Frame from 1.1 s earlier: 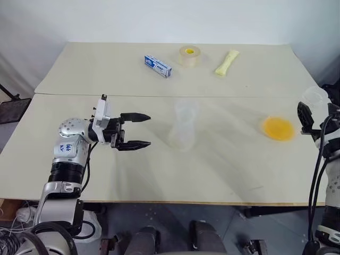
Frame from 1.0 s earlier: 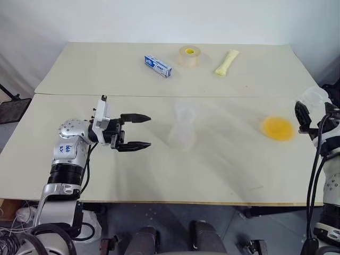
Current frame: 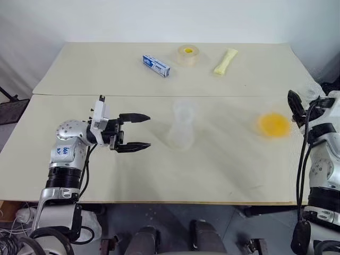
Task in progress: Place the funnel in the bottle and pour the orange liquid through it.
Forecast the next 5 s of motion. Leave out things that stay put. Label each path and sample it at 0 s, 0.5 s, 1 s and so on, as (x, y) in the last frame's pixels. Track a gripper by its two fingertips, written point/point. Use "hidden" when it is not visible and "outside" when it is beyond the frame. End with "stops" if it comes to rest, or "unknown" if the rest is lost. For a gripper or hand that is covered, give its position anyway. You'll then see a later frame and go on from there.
large clear conical flask: (286, 114) (248, 88) (241, 77) (236, 73) (232, 68) (231, 66) (230, 64) (230, 60) (229, 58) (228, 55) (230, 53)
left gripper: (150, 118)/(151, 145) (152, 105)/(155, 129) (154, 104)/(156, 126) (155, 109)/(157, 133) (155, 110)/(158, 134) (156, 110)/(158, 134) (156, 110)/(158, 134) stops
right gripper: (290, 90)/(317, 96) (233, 73)/(262, 59) (216, 63)/(212, 88) (203, 72)/(204, 98) (197, 74)/(201, 100) (194, 77)/(201, 101) (193, 77)/(200, 101) (192, 77)/(200, 100) (191, 77)/(200, 99) (190, 78)/(200, 99) (192, 73)/(202, 96)

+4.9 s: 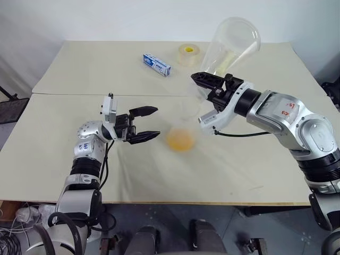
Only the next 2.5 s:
large clear conical flask: (229, 52) (233, 57) (242, 92) (251, 110) (252, 111) (257, 112)
left gripper: (158, 109)/(160, 132) (156, 108)/(159, 131) (151, 106)/(157, 125) (147, 107)/(154, 125) (142, 114)/(147, 132) (134, 125)/(136, 145)
right gripper: (191, 76)/(201, 96) (198, 63)/(203, 93) (226, 83)/(250, 71) (253, 86)/(278, 86) (251, 88)/(276, 77) (227, 157)/(238, 131)

